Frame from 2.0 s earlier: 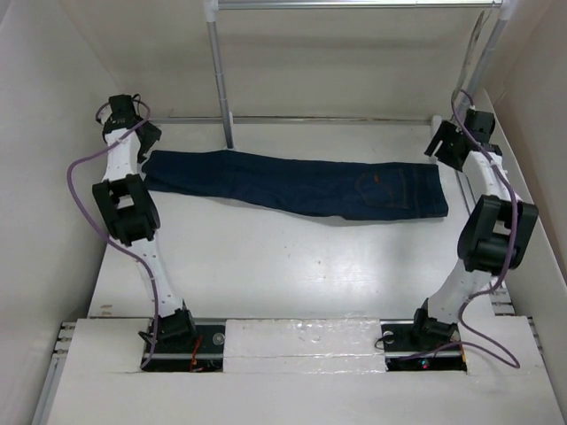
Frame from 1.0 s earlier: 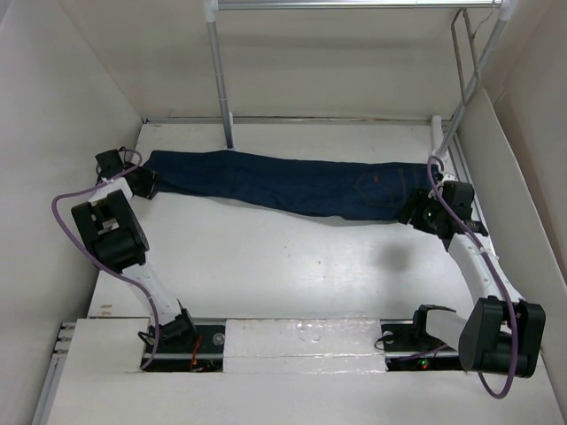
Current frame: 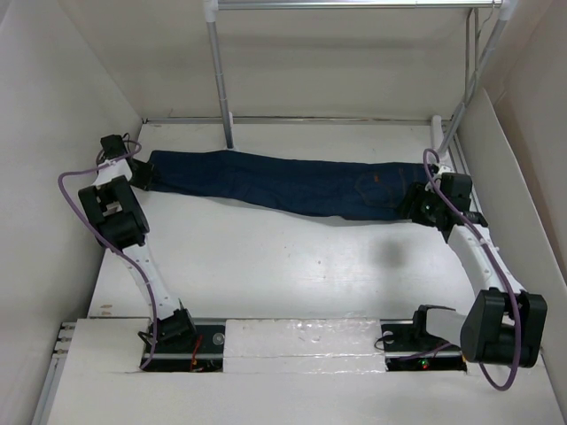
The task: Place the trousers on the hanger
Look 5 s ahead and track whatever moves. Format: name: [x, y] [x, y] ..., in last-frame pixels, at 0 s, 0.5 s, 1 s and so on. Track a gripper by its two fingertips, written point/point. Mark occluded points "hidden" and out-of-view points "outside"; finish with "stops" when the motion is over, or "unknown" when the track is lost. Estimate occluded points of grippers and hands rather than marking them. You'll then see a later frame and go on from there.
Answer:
dark blue denim trousers: [306, 184] [306, 184] [306, 184] [306, 184] [306, 184] [306, 184] [307, 189] [310, 202] [313, 231] [307, 239] [297, 241]
robot's left gripper: [156, 183]/[159, 176] [162, 174]/[163, 173] [139, 171]/[149, 157] [149, 205]/[159, 192] [156, 193]/[159, 187] [156, 188]/[157, 186] [155, 188]/[156, 186] [155, 203]/[156, 201] [159, 243]/[160, 241] [165, 226]/[168, 222] [172, 218]/[178, 210]
robot's right gripper: [395, 210]/[409, 214] [368, 220]/[382, 222] [366, 221]/[379, 222] [391, 215]/[391, 215] [410, 213]/[426, 219] [418, 217]/[433, 234] [418, 202]/[421, 207] [450, 204]/[450, 204] [473, 229]/[473, 229] [462, 186]/[462, 186] [416, 188]/[416, 188]

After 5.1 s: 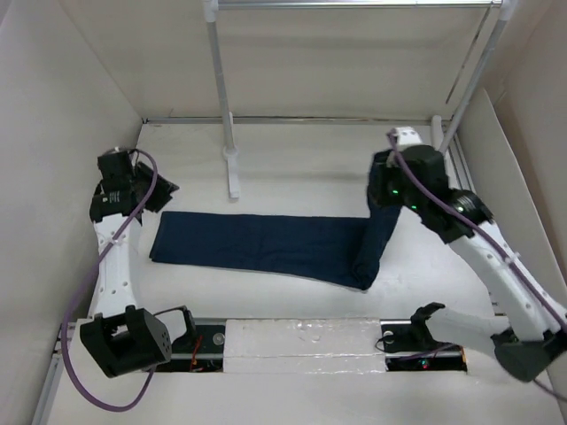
dark blue denim trousers: [294, 241] [257, 237] [245, 248] [245, 248] [245, 248] [272, 241] [281, 240] stops
robot's left gripper: [170, 195]/[176, 187] [146, 147]/[152, 139] [120, 160]/[131, 146] [214, 208]/[224, 202] [220, 227]/[229, 224] [247, 225]/[249, 224] [265, 215]/[267, 215] [276, 199]/[284, 199] [270, 205]/[283, 205] [265, 210]/[282, 210] [264, 210]/[282, 210]
robot's right gripper: [369, 185]/[369, 185] [224, 181]/[224, 181] [191, 251]/[211, 235] [306, 221]/[325, 212] [307, 269]/[322, 265] [344, 239]/[344, 239] [352, 224]/[374, 220] [455, 45]/[480, 44] [464, 42]/[482, 55] [459, 49]/[472, 64] [451, 47]/[459, 58]

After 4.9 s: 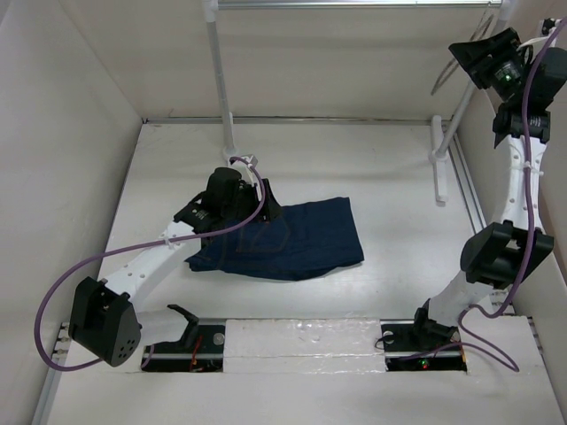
grey clothes hanger: [463, 53] [470, 48] [457, 47] [457, 46] [452, 50] [439, 64] [404, 122] [380, 168] [374, 176] [373, 183] [364, 212]
robot's left gripper: [264, 210]/[282, 210] [265, 210]/[282, 210] [265, 211]/[282, 210] [264, 213]/[281, 213] [271, 202]/[288, 201] [276, 191]/[292, 191] [338, 165]/[355, 168] [353, 182]/[371, 182] [369, 183]/[379, 182] [372, 180]/[374, 180] [363, 205]/[366, 205]
robot's right gripper: [453, 45]/[462, 56] [440, 47]/[446, 60] [423, 51]/[428, 63] [420, 56]/[421, 58] [411, 72]/[412, 73] [397, 99]/[399, 100] [372, 169]/[374, 170] [358, 214]/[360, 214] [352, 222]/[354, 223] [351, 224]/[353, 225] [360, 238]/[373, 239]

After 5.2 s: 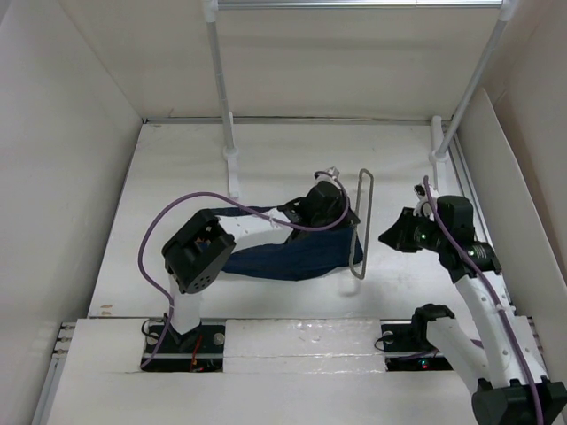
dark blue denim trousers: [281, 240] [281, 240] [281, 240] [281, 240] [281, 240] [281, 240] [282, 240] [292, 240] [314, 237] [321, 236] [321, 234]
grey clothes hanger: [361, 223] [361, 231] [356, 229] [350, 224] [350, 223] [353, 224] [352, 224] [345, 226] [321, 229] [309, 228] [316, 222]
robot's left gripper: [358, 220]/[360, 220] [359, 223]/[360, 223] [353, 228]/[355, 227] [348, 223]/[350, 222] [347, 223]/[349, 222] [348, 225]/[350, 224] [349, 225]/[350, 224] [346, 226]/[348, 225] [317, 228]/[319, 227] [301, 228]/[303, 227] [314, 224]/[316, 224]
robot's right gripper: [379, 237]/[379, 237] [369, 232]/[371, 232] [358, 236]/[364, 237] [350, 230]/[356, 230] [352, 230]/[355, 230] [349, 236]/[358, 236] [348, 239]/[349, 239] [365, 227]/[365, 227] [387, 227]/[387, 227] [391, 230]/[391, 230] [386, 230]/[386, 230]

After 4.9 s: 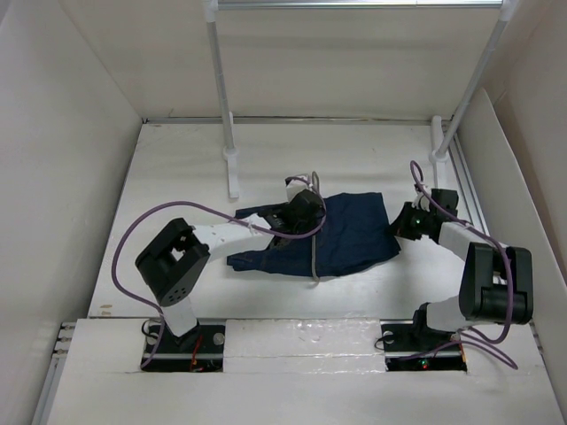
dark blue denim trousers: [321, 236] [321, 230] [321, 210] [321, 200] [326, 193] [332, 180] [347, 157] [383, 111] [405, 85] [429, 88] [437, 89]
grey clothes hanger: [315, 226] [319, 213] [332, 187] [337, 176] [338, 167] [340, 151] [356, 127] [391, 80] [417, 55] [439, 56] [449, 55]
robot's left gripper: [314, 224]/[316, 223] [318, 212]/[321, 212] [332, 182]/[335, 181] [337, 175]/[340, 174] [336, 168]/[339, 167] [335, 138]/[353, 134] [319, 110]/[351, 105] [289, 142]/[319, 138] [273, 176]/[301, 173] stops
robot's right gripper: [386, 230]/[386, 230] [378, 221]/[393, 223] [344, 210]/[354, 208] [321, 202]/[332, 204] [319, 201]/[321, 202] [325, 177]/[326, 178] [339, 148]/[339, 150] [377, 77]/[377, 79] [404, 56]/[403, 58] [432, 53]/[431, 55] [434, 58]/[433, 60]

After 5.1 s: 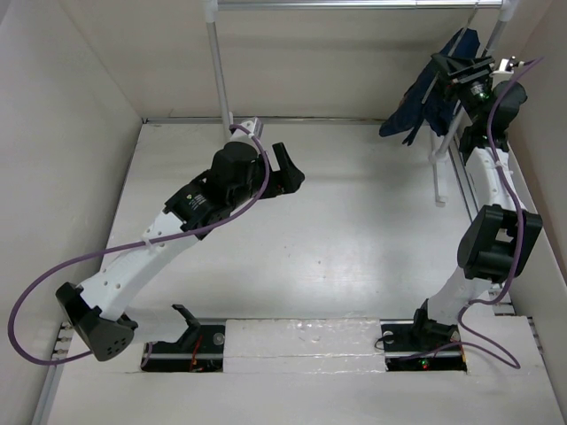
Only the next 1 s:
robot's left gripper: [275, 179]/[303, 175] [271, 168]/[307, 165] [264, 175]/[299, 174]
robot's right gripper: [435, 54]/[432, 64] [463, 45]/[462, 63] [403, 145]/[424, 148]

